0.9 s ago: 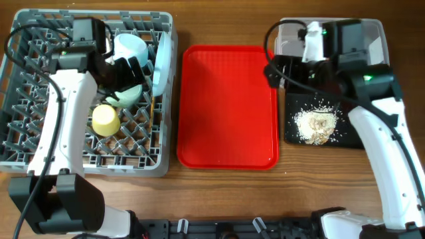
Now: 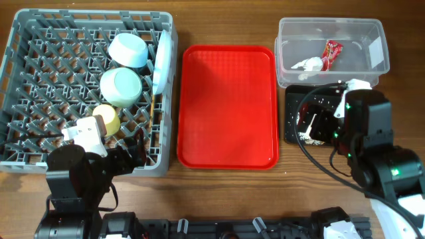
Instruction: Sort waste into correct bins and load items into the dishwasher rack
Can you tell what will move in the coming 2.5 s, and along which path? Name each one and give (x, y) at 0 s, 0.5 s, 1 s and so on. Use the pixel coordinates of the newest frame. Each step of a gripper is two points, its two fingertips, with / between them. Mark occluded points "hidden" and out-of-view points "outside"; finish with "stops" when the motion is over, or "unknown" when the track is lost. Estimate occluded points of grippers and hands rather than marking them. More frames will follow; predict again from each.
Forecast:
robot's left gripper: (104, 137)/(140, 130) (105, 137)/(141, 131) (105, 137)/(141, 131) (107, 141)/(143, 136) (121, 127)/(154, 128) (121, 127)/(153, 128)
robot's right gripper: (302, 107)/(340, 115) (327, 116)/(367, 117) (305, 120)/(340, 121) stops

